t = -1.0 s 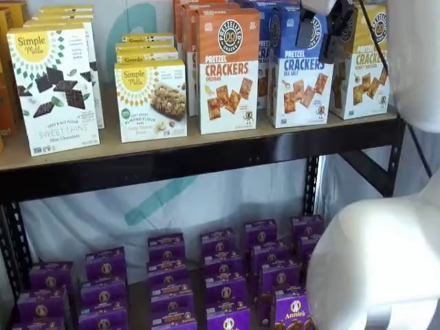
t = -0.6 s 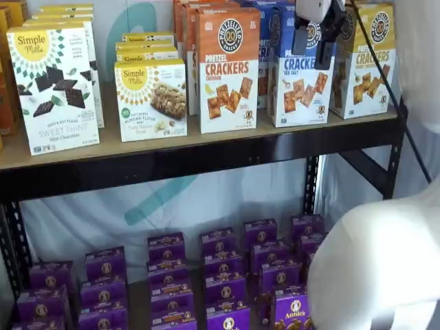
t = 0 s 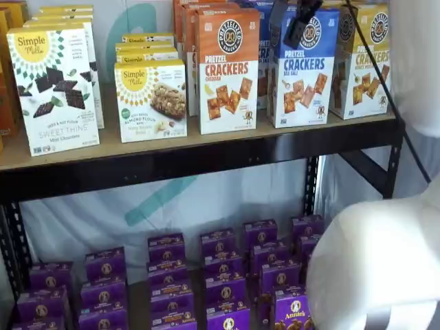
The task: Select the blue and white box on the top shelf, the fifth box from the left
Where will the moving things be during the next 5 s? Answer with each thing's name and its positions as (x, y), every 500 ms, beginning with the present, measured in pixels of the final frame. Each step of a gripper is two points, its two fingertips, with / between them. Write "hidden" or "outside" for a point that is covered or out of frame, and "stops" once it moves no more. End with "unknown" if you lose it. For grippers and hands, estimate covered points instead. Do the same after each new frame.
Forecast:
robot gripper: (274, 26)/(290, 47) (273, 6)/(286, 25) (278, 0)/(289, 16) (281, 2)/(291, 19) (283, 3)/(294, 23) (285, 5)/(297, 27) (290, 7)/(305, 31) (291, 11)/(307, 36) (292, 18)/(305, 40) (294, 26)/(304, 41) (295, 28)/(304, 42)

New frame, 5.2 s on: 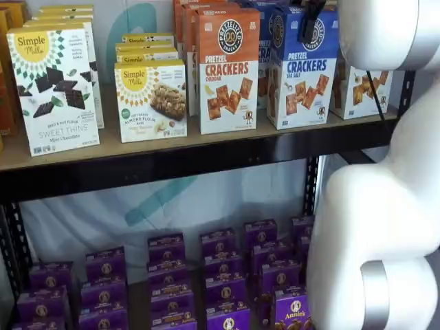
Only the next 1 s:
blue and white pretzel crackers box: (303, 68) (305, 64) (314, 73)
robot gripper: (296, 29)/(305, 42) (302, 22)/(311, 36) (309, 30)/(319, 43)

